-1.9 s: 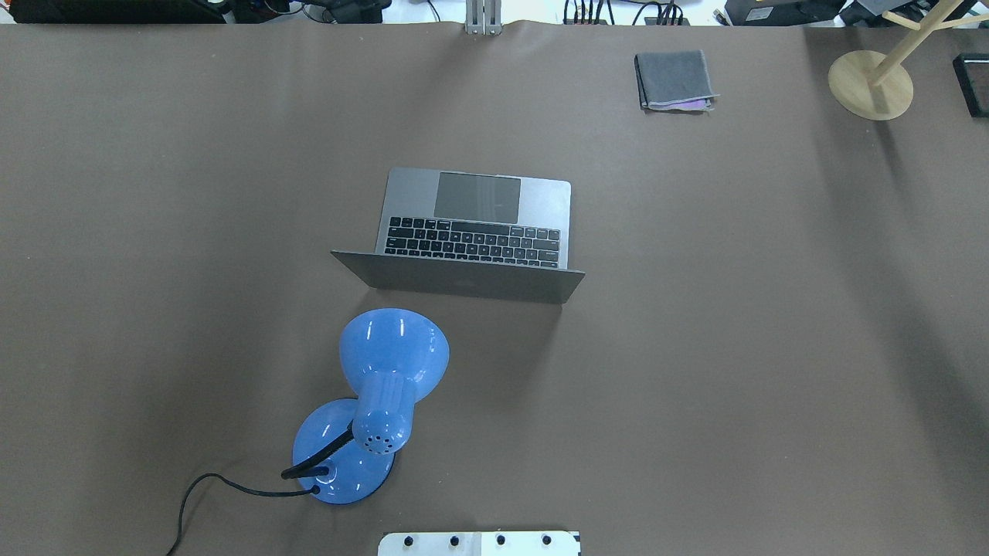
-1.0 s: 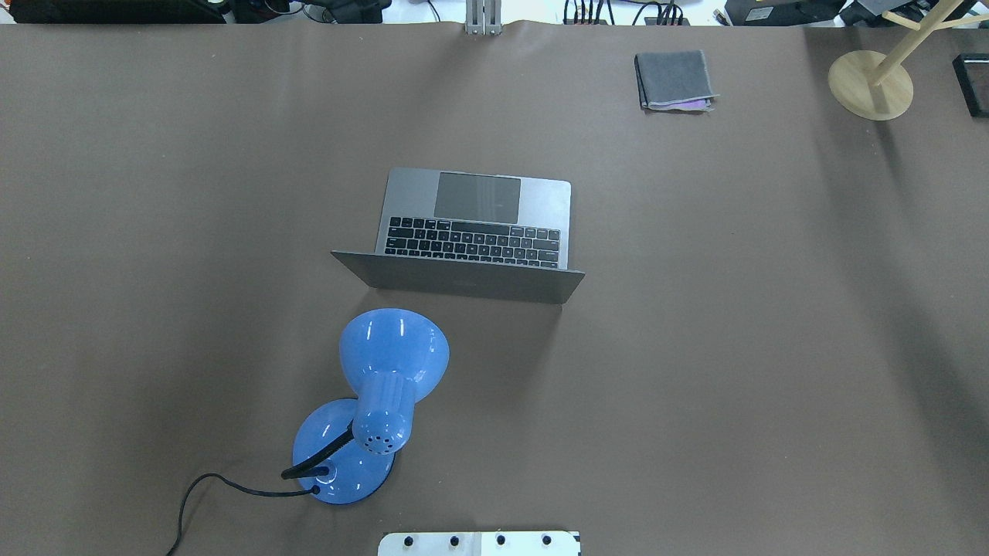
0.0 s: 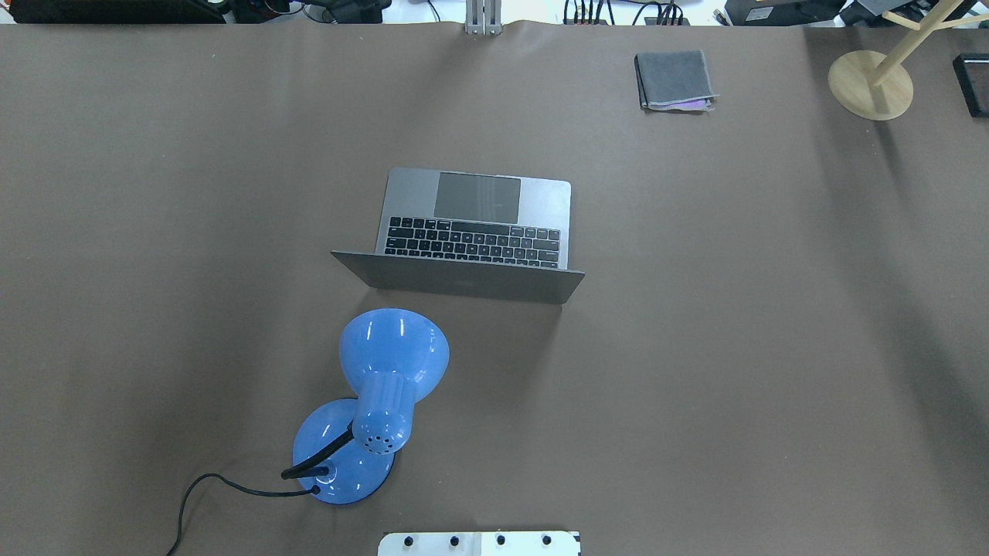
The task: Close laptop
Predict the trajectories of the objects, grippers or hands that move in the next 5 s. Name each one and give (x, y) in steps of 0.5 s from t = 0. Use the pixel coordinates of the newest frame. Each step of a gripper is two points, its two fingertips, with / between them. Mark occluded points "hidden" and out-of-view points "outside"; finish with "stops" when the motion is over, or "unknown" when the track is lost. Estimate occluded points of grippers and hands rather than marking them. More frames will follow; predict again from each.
robot's left gripper: outside outside outside outside/(40, 222) (135, 269)/(158, 264) (224, 317)/(224, 317) (306, 317)/(306, 317) (355, 281)/(355, 281) (363, 268)/(363, 268) (374, 235)/(374, 235) (384, 181)/(384, 181)
robot's right gripper: outside outside (960, 219)/outside (807, 245)/(863, 241) (659, 314)/(690, 317) (604, 345)/(604, 345) (570, 314)/(570, 314) (561, 271)/(561, 271) (559, 232)/(559, 232) (544, 197)/(544, 197) (547, 181)/(547, 181)

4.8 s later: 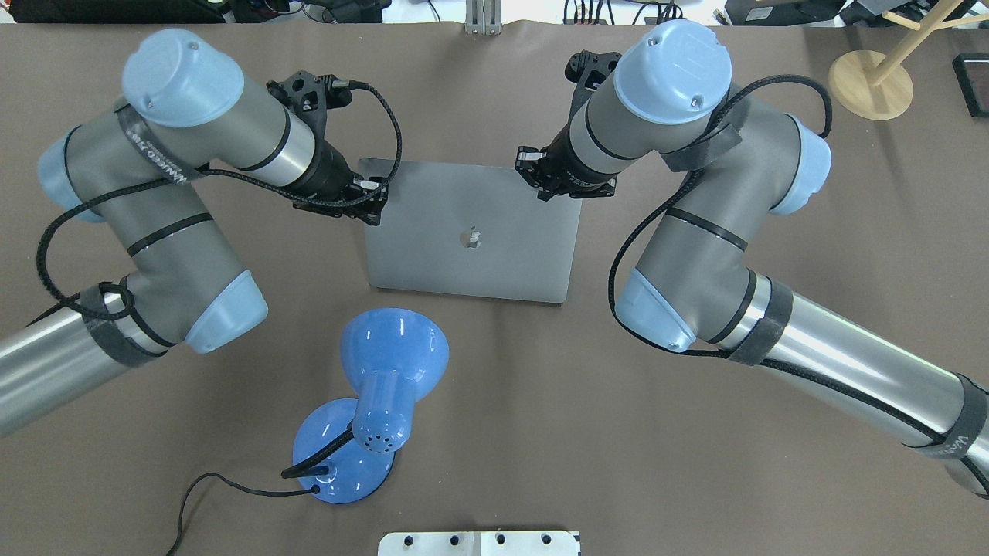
robot's left gripper: (380, 197)/(380, 197) (392, 162)/(392, 162) (396, 154)/(396, 154) (398, 157)/(398, 157) (397, 152)/(397, 152) (226, 122)/(274, 129) outside/(24, 186) outside outside outside outside
robot's right gripper: (545, 188)/(545, 188) (544, 164)/(544, 164) (535, 158)/(535, 158) (538, 168)/(538, 168) (543, 149)/(544, 149) (675, 113)/(707, 122) (871, 156)/(920, 154) outside outside outside outside

